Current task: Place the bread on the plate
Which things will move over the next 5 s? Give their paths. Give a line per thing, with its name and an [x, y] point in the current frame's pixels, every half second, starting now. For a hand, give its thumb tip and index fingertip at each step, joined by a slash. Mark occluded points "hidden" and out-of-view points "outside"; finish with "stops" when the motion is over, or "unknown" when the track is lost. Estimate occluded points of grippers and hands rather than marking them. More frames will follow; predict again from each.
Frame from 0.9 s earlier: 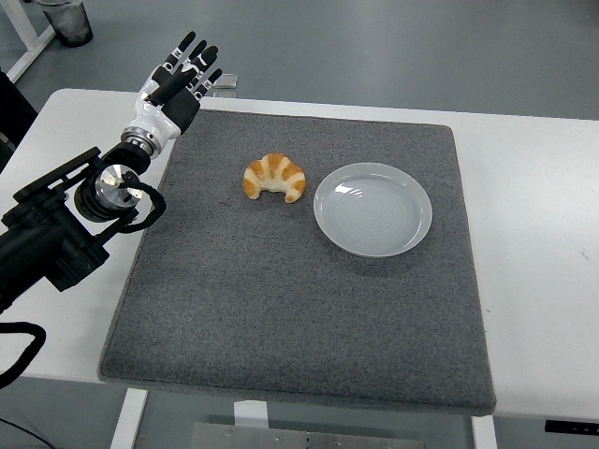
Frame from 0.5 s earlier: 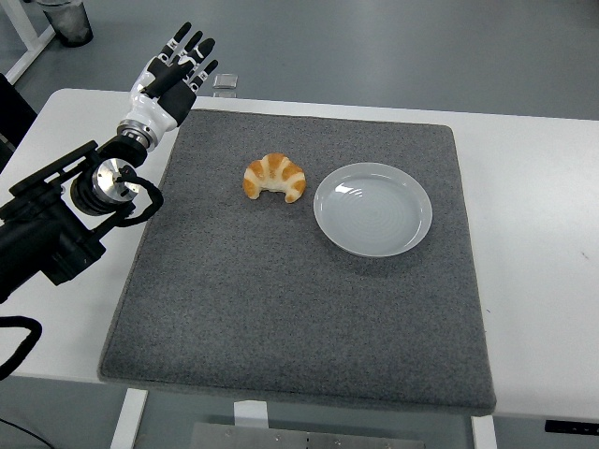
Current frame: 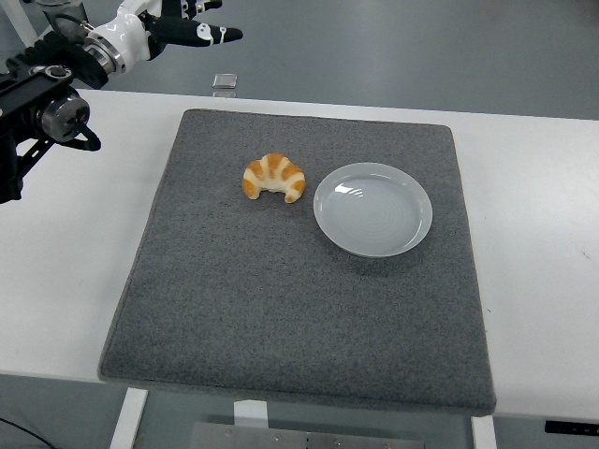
croissant bread: [274, 177] [274, 177] [274, 177] [274, 177] [274, 177] [274, 177] [275, 178] [286, 178] [294, 94] [338, 62] [402, 149]
white and black robot hand: [241, 35]/[220, 0] [254, 118]/[269, 67] [264, 175]/[301, 117] [268, 190]/[303, 139] [272, 196]/[304, 156] [276, 198]/[305, 166] [282, 190]/[302, 170] [294, 190]/[313, 171] [303, 108]/[325, 88] [345, 79]/[374, 56] [407, 165]/[438, 146]

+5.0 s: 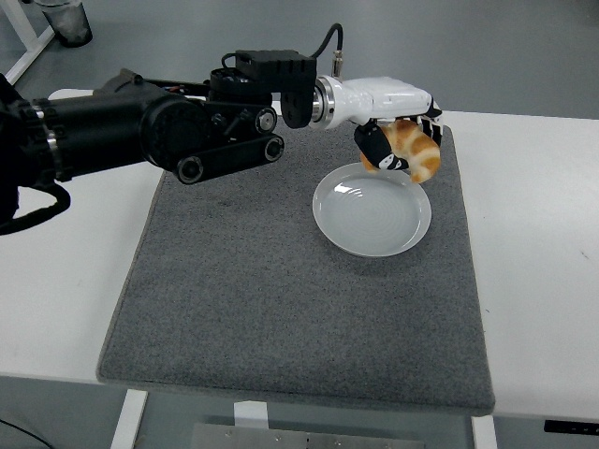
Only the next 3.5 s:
croissant bread: [402, 149] [373, 200] [363, 212] [357, 215] [359, 210] stops
white and black robot hand: [407, 165]/[438, 146] [377, 213]/[405, 198] [367, 225]/[394, 210] [361, 226]/[388, 212] [358, 234]/[415, 182] [398, 146]/[431, 67] [321, 41]/[298, 1] [233, 48]/[206, 34]

